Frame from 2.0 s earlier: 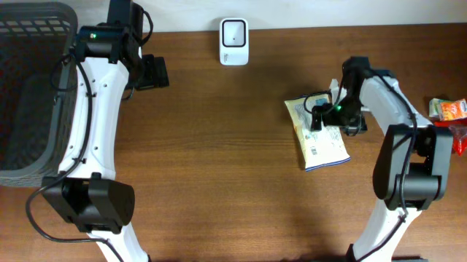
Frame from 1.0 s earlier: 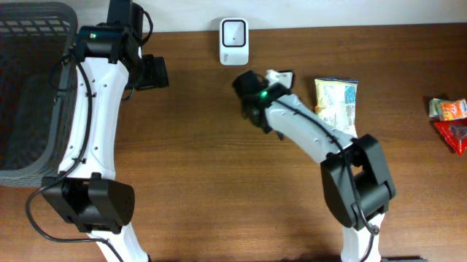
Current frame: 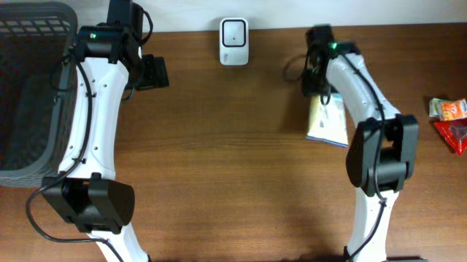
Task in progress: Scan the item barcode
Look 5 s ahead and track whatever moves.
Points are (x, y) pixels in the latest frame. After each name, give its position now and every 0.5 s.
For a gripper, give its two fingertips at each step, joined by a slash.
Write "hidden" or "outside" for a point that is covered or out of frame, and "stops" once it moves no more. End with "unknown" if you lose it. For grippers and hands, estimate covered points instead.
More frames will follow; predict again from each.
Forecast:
pale yellow snack bag: (328, 114) (301, 120) (303, 126) (289, 100) (258, 73) (246, 80) (339, 92) (431, 105) (461, 158) (459, 159) (454, 147)
red snack packet: (453, 135) (453, 135) (453, 135) (453, 135) (453, 135) (453, 135) (453, 135) (453, 135) (453, 135) (451, 124) (448, 112)
small orange packet: (449, 109) (449, 109) (449, 109) (449, 109) (449, 109) (449, 109) hidden hidden (449, 109) (445, 100) (442, 90)
right gripper: (322, 103)/(328, 102) (296, 97)/(299, 95) (298, 114)/(315, 113) (289, 100)/(302, 98) (260, 81)/(263, 77) (247, 89)/(250, 85) (344, 95)/(348, 91) (442, 101)/(446, 97) outside outside outside

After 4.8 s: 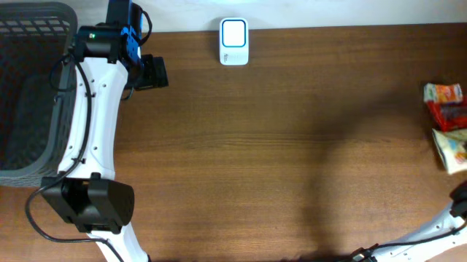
pale yellow snack bag: (455, 150) (452, 142) (448, 135) (446, 130) stops
red snack packet: (449, 115) (447, 108) (446, 101) (445, 97) stops
small orange packet: (443, 93) (442, 86) (441, 79) (440, 74) stops
left gripper: (118, 79)/(163, 74) (118, 79)/(163, 74) (118, 79)/(163, 74) (118, 79)/(163, 74) (118, 79)/(163, 74) (118, 79)/(163, 74) (118, 79)/(163, 74) (118, 79)/(163, 74) (122, 111)/(168, 105) (115, 174)/(160, 170) (107, 167)/(151, 161)

